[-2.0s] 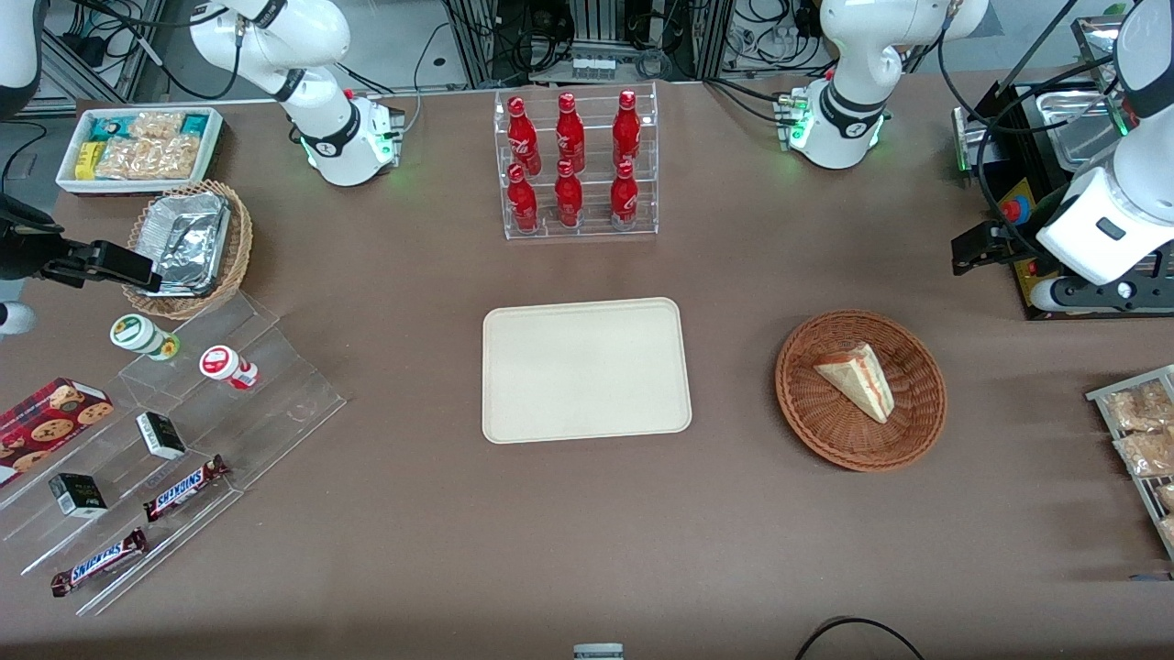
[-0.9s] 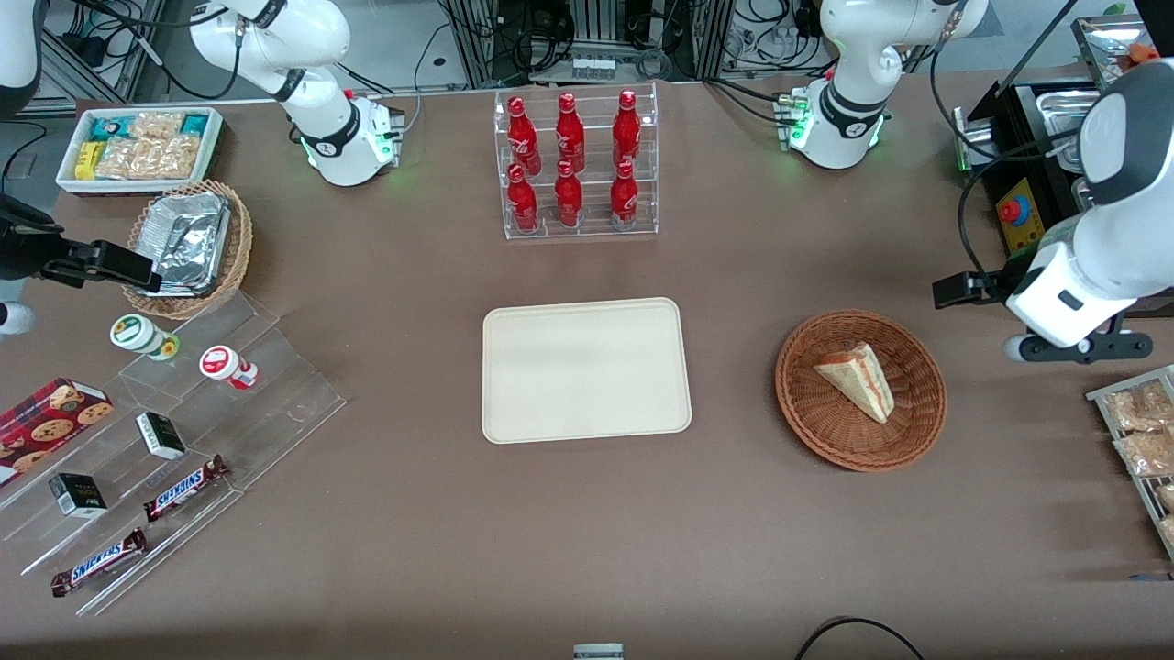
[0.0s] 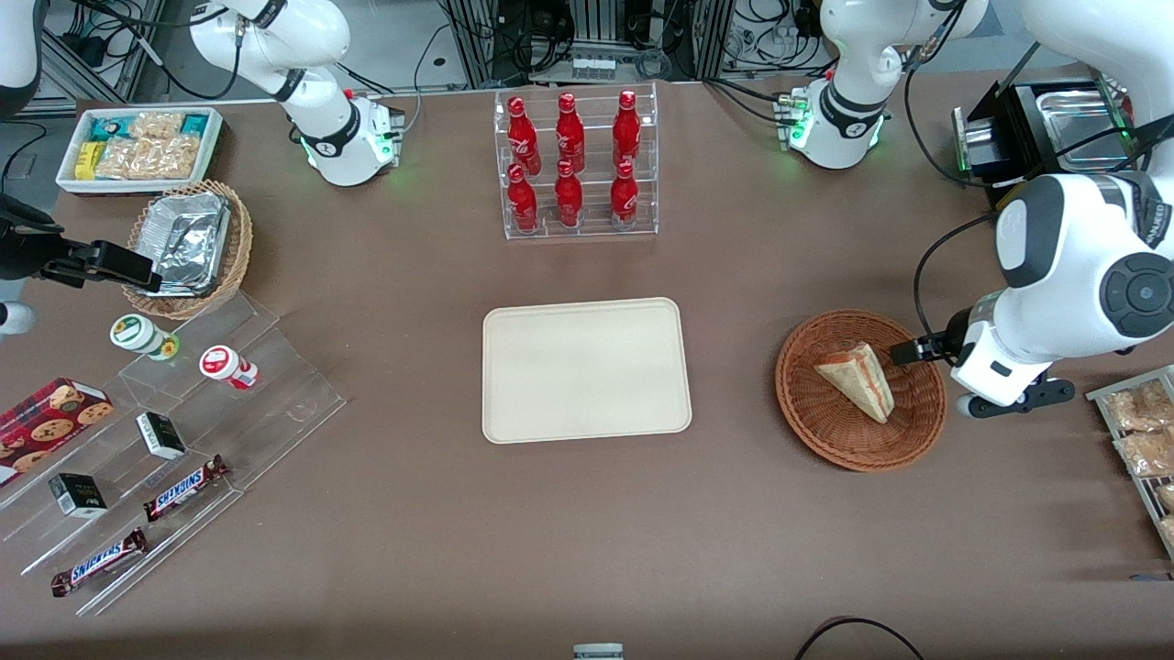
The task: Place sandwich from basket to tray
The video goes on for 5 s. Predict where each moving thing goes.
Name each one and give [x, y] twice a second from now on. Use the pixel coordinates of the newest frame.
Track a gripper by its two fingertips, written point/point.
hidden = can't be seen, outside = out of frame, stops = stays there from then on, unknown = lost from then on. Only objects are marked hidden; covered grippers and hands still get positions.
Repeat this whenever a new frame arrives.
triangular sandwich: [858, 379] [858, 379] [858, 379] [858, 379] [858, 379] [858, 379] [858, 379] [854, 379] [833, 374] [811, 370] [731, 367]
gripper: [899, 356]/[957, 343] [878, 377]/[923, 351] [856, 373]/[892, 339] [859, 369]/[893, 335] [856, 374]/[889, 340] [849, 373]/[880, 341] [844, 376]/[873, 344] [849, 371]/[860, 357] [856, 359]/[863, 352] [816, 356]/[824, 352] [738, 346]/[747, 344]

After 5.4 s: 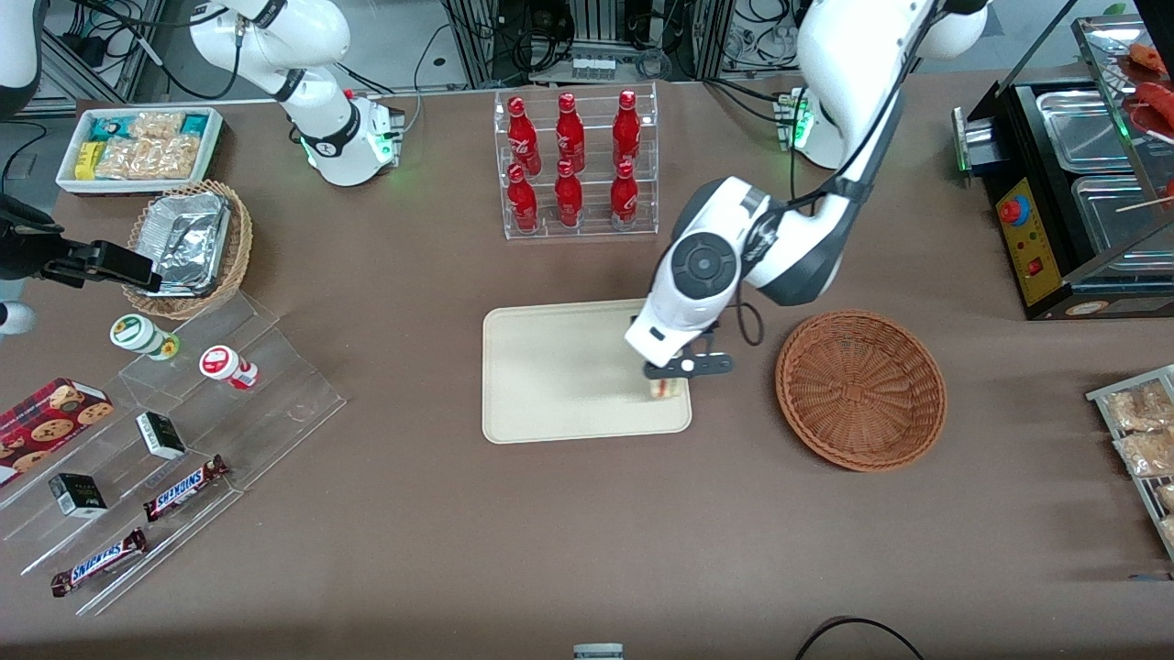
triangular sandwich: [660, 365] [600, 365] [594, 372] stops
gripper: [667, 335]/[676, 334] [602, 338]/[611, 337] [596, 351]/[604, 350] [588, 355]/[596, 353] [584, 352]/[593, 351] [569, 356]/[609, 347] [560, 359]/[608, 348] [556, 351]/[607, 340] [589, 355]/[643, 344] [675, 364]/[731, 346] [760, 372]/[820, 357]

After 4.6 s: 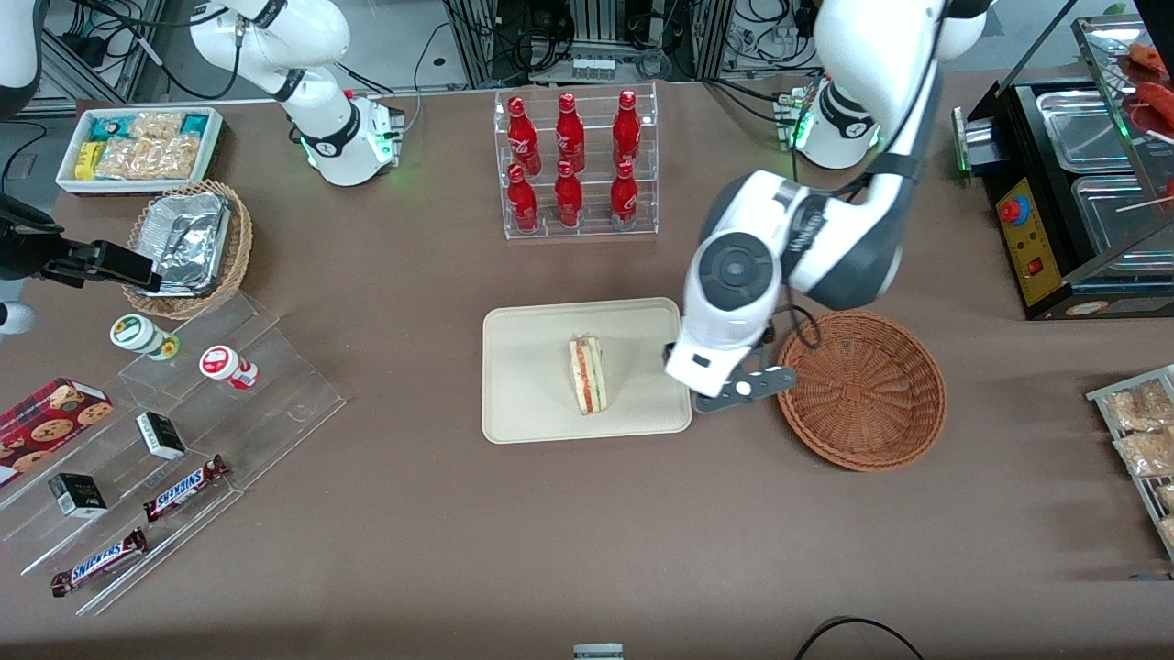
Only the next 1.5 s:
gripper: [686, 365]/[742, 348] [771, 370]/[831, 356] [851, 318]/[915, 312] [908, 259]/[976, 260]

